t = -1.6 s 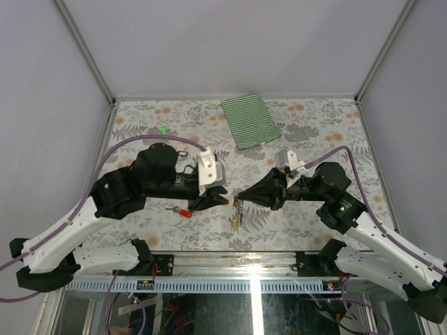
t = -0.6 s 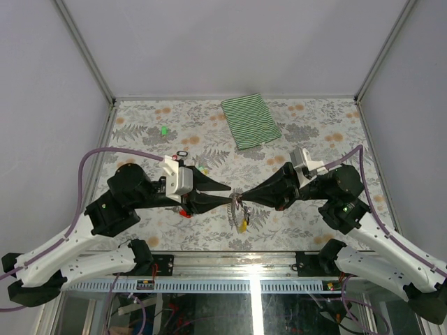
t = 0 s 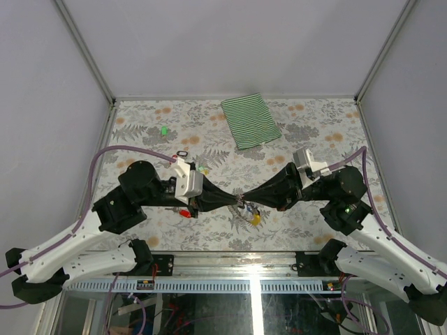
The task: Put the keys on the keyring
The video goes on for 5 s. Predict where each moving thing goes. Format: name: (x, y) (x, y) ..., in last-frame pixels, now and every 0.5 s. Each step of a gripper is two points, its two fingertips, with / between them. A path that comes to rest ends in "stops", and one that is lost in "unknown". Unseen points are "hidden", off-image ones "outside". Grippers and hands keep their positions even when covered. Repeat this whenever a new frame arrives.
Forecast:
metal keyring with yellow grip and keys: (245, 210) (247, 206) (249, 202) (249, 200) (248, 199) (247, 198) (248, 203) (251, 210) (249, 215) (242, 217) (242, 217)
robot's left gripper: (239, 201)/(239, 201) (238, 197)/(238, 198) (239, 192)/(239, 192) (246, 192)/(246, 192) (242, 192)/(242, 195) (235, 186)/(236, 194) (228, 164)/(239, 179) (200, 153)/(217, 160) (190, 158)/(208, 164) (188, 159)/(206, 164) (188, 164)/(207, 168)
robot's right gripper: (243, 195)/(243, 195) (244, 190)/(244, 190) (247, 183)/(247, 183) (247, 178)/(247, 178) (251, 172)/(251, 172) (250, 176)/(250, 176) (255, 183)/(255, 183) (258, 199)/(258, 199) (230, 200)/(230, 200) (235, 214)/(242, 207) (241, 220)/(252, 215)

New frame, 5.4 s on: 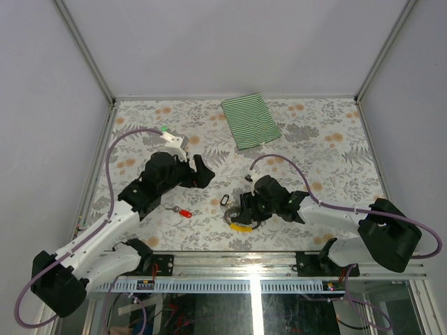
robot's left gripper: (196, 170)/(214, 173) (219, 180)/(234, 179) (230, 190)/(245, 190) (233, 192)/(248, 192) (228, 197)/(243, 198) (219, 203)/(235, 203) (225, 190)/(240, 191) (228, 197)/(244, 197) (222, 202)/(239, 202) (226, 213)/(243, 214) (228, 221)/(244, 224)
robot's right gripper: (239, 221)/(251, 217) (240, 218)/(252, 215) (240, 219)/(251, 216) (240, 219)/(250, 216) (243, 216)/(253, 214) (247, 214)/(259, 213) (249, 215)/(260, 214) (249, 215)/(260, 214) (249, 215)/(260, 214) (249, 212)/(260, 211) (250, 211)/(261, 210)

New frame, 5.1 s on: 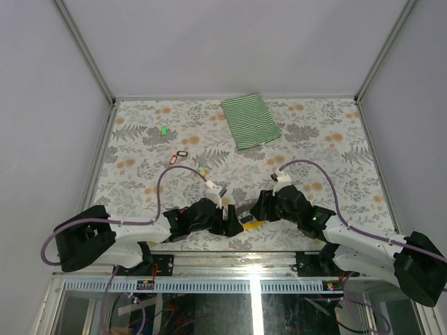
robot's left gripper: (227, 225)/(243, 228) (224, 215)/(240, 219) (227, 214)/(244, 218) (230, 215)/(247, 220) (234, 222)/(250, 228) (234, 215)/(251, 221) (203, 188)/(218, 187) (184, 186)/(200, 182) (184, 187)/(200, 184) (182, 188)/(199, 185) (178, 189)/(196, 185)
robot's right gripper: (251, 211)/(262, 209) (253, 211)/(264, 209) (254, 212)/(265, 210) (254, 212)/(265, 210) (254, 212)/(265, 210) (255, 212)/(266, 210) (243, 209)/(249, 206) (219, 219)/(224, 215) (224, 221)/(229, 217) stops

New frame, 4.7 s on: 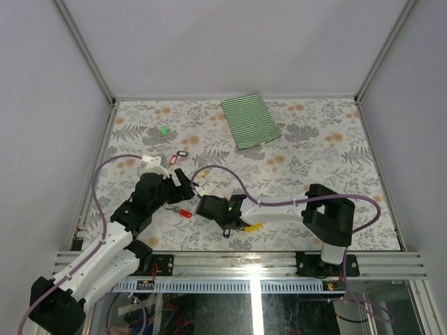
metal keyring with yellow grip and keys: (247, 216) (247, 216) (247, 216) (245, 217) (243, 215) (237, 207) (233, 203) stops
robot's left gripper: (181, 188)/(198, 185) (174, 187)/(192, 183) (170, 186)/(188, 180) (168, 185)/(186, 179) (177, 179)/(195, 179) (198, 170)/(209, 178) (214, 171)/(217, 179) (226, 177)/(226, 185) (226, 180)/(225, 189) (229, 187)/(228, 194) (233, 191)/(232, 198)
robot's right gripper: (226, 221)/(230, 217) (226, 221)/(230, 217) (229, 219)/(229, 219) (230, 217)/(230, 217) (233, 205)/(233, 205) (237, 190)/(237, 190) (238, 189)/(238, 189) (237, 188)/(237, 188) (235, 189)/(235, 189) (233, 191)/(233, 191) (233, 192)/(233, 192)

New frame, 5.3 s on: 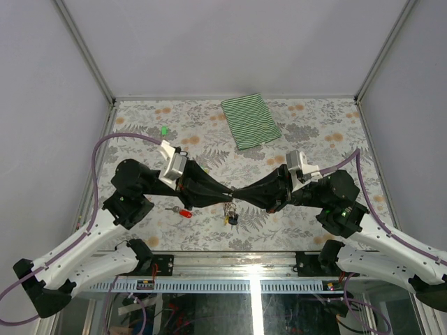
metal keyring with yellow grip and keys: (230, 206) (235, 208) (233, 207) (232, 207) (231, 207) (231, 208) (235, 208) (242, 203) (246, 209) stops
robot's left gripper: (234, 193)/(233, 198) (235, 194)/(235, 194) (233, 195)/(233, 195) (231, 193)/(231, 193) (231, 193)/(231, 193) (231, 194)/(231, 195) (231, 191)/(231, 198) (232, 180)/(233, 192) (240, 184)/(241, 195) (249, 192)/(249, 201) (251, 195)/(251, 201)
robot's right gripper: (233, 192)/(233, 192) (233, 193)/(233, 190) (244, 191)/(244, 185) (235, 195)/(235, 190) (233, 196)/(232, 193) (232, 194)/(232, 194) (236, 193)/(236, 193) (247, 191)/(247, 191) (254, 198)/(254, 198) stops

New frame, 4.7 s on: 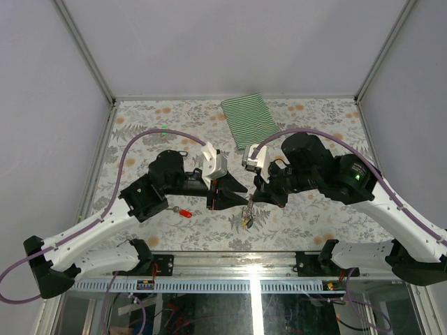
metal keyring with yellow grip and keys: (247, 211) (247, 212) (243, 211) (239, 209) (237, 207) (237, 207) (236, 207) (236, 205) (243, 203) (251, 202) (254, 208)
robot's left gripper: (249, 193)/(250, 202) (251, 198)/(251, 199) (248, 198)/(248, 198) (239, 194)/(239, 194) (236, 193)/(236, 193) (236, 192)/(236, 192) (237, 192)/(237, 192) (235, 188)/(235, 199) (219, 186)/(220, 196) (220, 172)/(228, 178) (191, 183)/(202, 181)
robot's right gripper: (253, 199)/(253, 199) (252, 198)/(252, 198) (254, 197)/(255, 191) (252, 195)/(254, 184) (245, 196)/(245, 185) (240, 196)/(240, 188) (237, 193)/(237, 190) (238, 192)/(238, 192) (253, 191)/(253, 191) (254, 190)/(254, 190) (257, 195)/(257, 195)

